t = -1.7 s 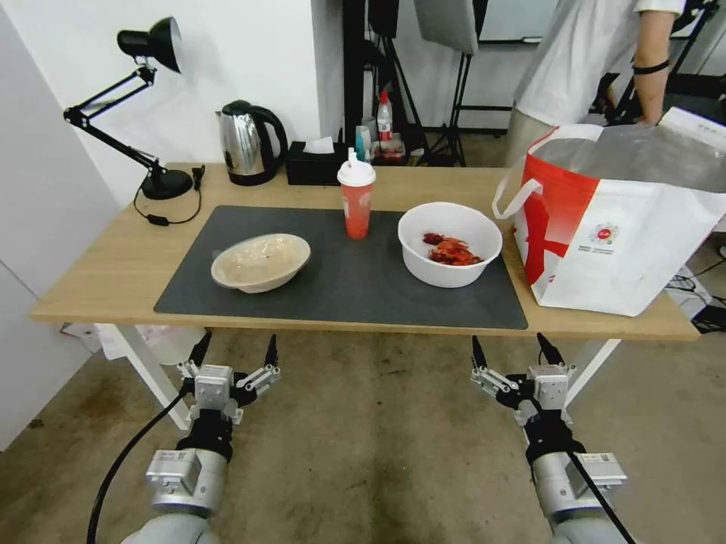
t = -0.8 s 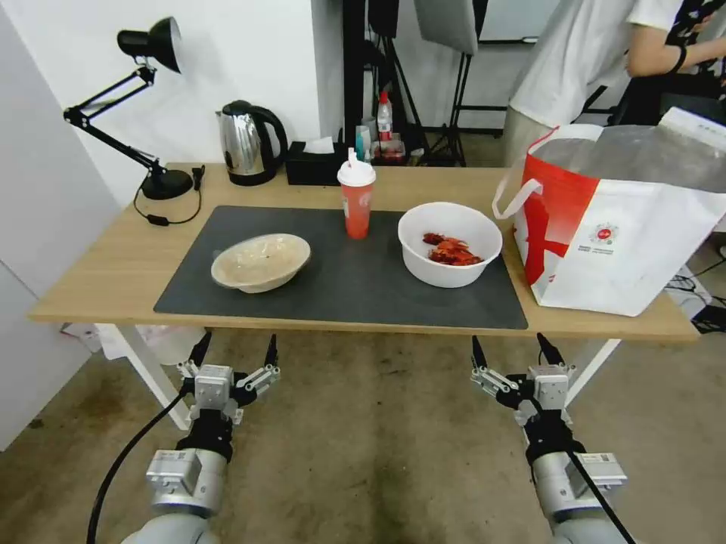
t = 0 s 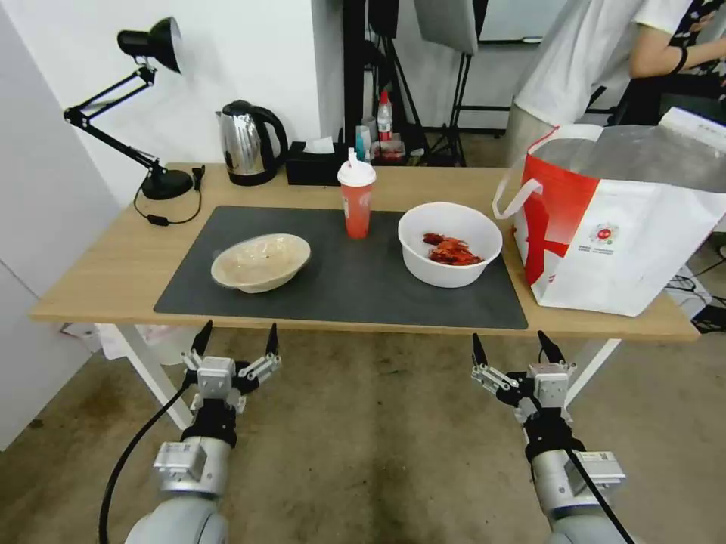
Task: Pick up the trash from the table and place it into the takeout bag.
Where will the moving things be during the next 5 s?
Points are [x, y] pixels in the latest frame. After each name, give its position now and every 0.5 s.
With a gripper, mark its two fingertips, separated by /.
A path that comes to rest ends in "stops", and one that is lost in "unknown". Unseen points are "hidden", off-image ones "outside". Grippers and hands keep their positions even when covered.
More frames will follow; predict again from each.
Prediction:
robot's left gripper: [213, 325]/[274, 327] [216, 278]/[276, 279] [224, 242]/[284, 244] [225, 245]/[285, 248] [222, 249]/[283, 252] [211, 269]/[273, 274] [209, 267]/[271, 270] [217, 271]/[278, 275] [221, 275]/[282, 280] stops
robot's right gripper: [537, 332]/[475, 335] [547, 294]/[482, 295] [540, 272]/[475, 274] [541, 274]/[476, 276] [544, 273]/[478, 274] [551, 275]/[484, 278] [546, 274]/[479, 278] [503, 240]/[445, 250] [453, 211]/[406, 225] [438, 210]/[395, 225] [427, 223]/[386, 238]

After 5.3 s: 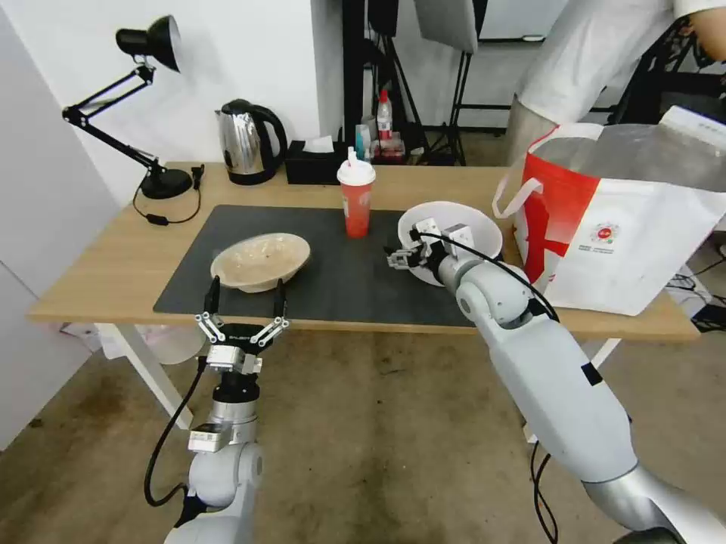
white plastic bowl with red food scraps: [450, 244] [449, 243] [458, 241] [454, 238] [449, 235] [449, 205] [448, 171] [447, 135] [465, 97] [522, 70] [590, 65]
robot's left gripper: [220, 278]/[279, 281] [218, 279]/[278, 282] [219, 280]/[278, 284] [220, 280]/[280, 284] [221, 279]/[280, 283] [224, 279]/[283, 283] [227, 280]/[286, 283] [231, 281]/[288, 284] [231, 283]/[288, 286] [233, 285]/[290, 288] [238, 284]/[296, 288]
robot's right gripper: [425, 231]/[385, 246] [423, 234]/[388, 248] [412, 238]/[398, 244] [406, 239]/[406, 239] [404, 223]/[404, 223] [401, 191]/[401, 191] [397, 162]/[397, 162] [392, 130]/[391, 130] [409, 93]/[409, 93] [459, 64]/[459, 64] [530, 54]/[530, 54]

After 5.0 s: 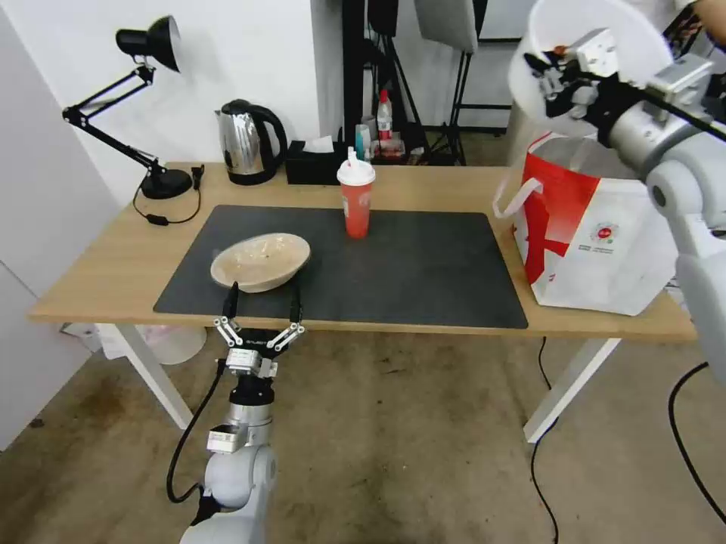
white plastic bowl with red food scraps: [590, 65] [637, 70] [647, 81] [636, 97] [622, 114] [618, 124] [621, 126] [627, 116] [625, 115] [618, 122] [618, 127]
robot's left gripper: [238, 284]/[296, 288] [237, 286]/[295, 290] [236, 287]/[294, 292] [233, 289]/[291, 294] [230, 291]/[288, 295] stops
robot's right gripper: [530, 54]/[530, 54] [581, 57]/[581, 57] [589, 70]/[588, 70] [579, 83]/[579, 83] [566, 102]/[566, 102] [565, 114]/[565, 115] [566, 119]/[566, 119] [575, 103]/[575, 103] [575, 99]/[575, 99] [567, 112]/[566, 112] [571, 115]/[565, 117]

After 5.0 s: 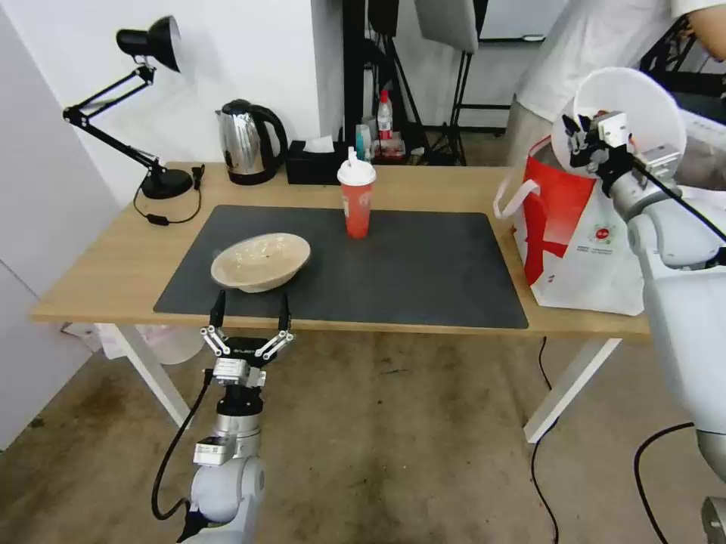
robot's right gripper: [571, 115]/[565, 117] [592, 106]/[555, 121] [630, 98]/[565, 124] [636, 43]/[559, 81] [509, 130]/[453, 167] [479, 204]/[429, 234] [493, 239]/[435, 259] [508, 272]/[441, 285] [519, 282]/[449, 290] [533, 267]/[462, 274] [507, 242]/[440, 253]

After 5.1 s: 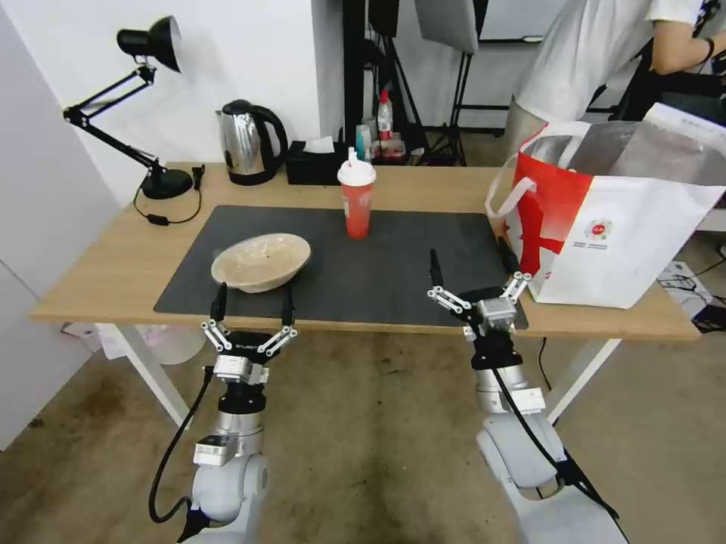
robot's right gripper: [501, 240]/[435, 252] [464, 229]/[410, 242] [449, 203]/[399, 217] [436, 202]/[390, 216] [406, 204]/[364, 219] [393, 207]/[352, 222] [387, 201]/[347, 217] [386, 201]/[346, 217] [382, 199]/[342, 215] [380, 192]/[341, 208] [379, 189]/[340, 205]

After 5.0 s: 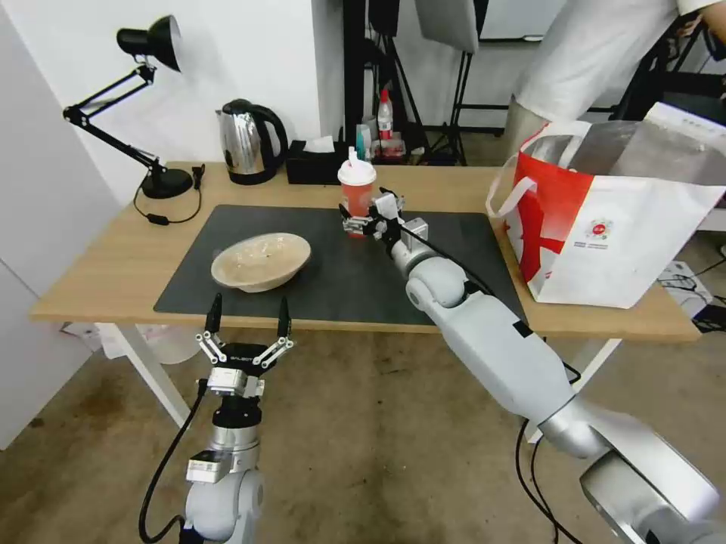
robot's left gripper: [222, 296]/[284, 300] [222, 296]/[284, 300] [225, 297]/[286, 301] [228, 296]/[289, 300] [230, 295]/[290, 300] [232, 295]/[293, 300] stops
robot's right gripper: [379, 189]/[340, 205] [381, 191]/[343, 206] [382, 190]/[344, 205] [381, 187]/[343, 202] [379, 186]/[342, 201] [377, 186]/[340, 201] [375, 183]/[338, 198] [373, 183]/[336, 197] [372, 180]/[335, 195] [364, 182]/[339, 192] [358, 190]/[346, 195]

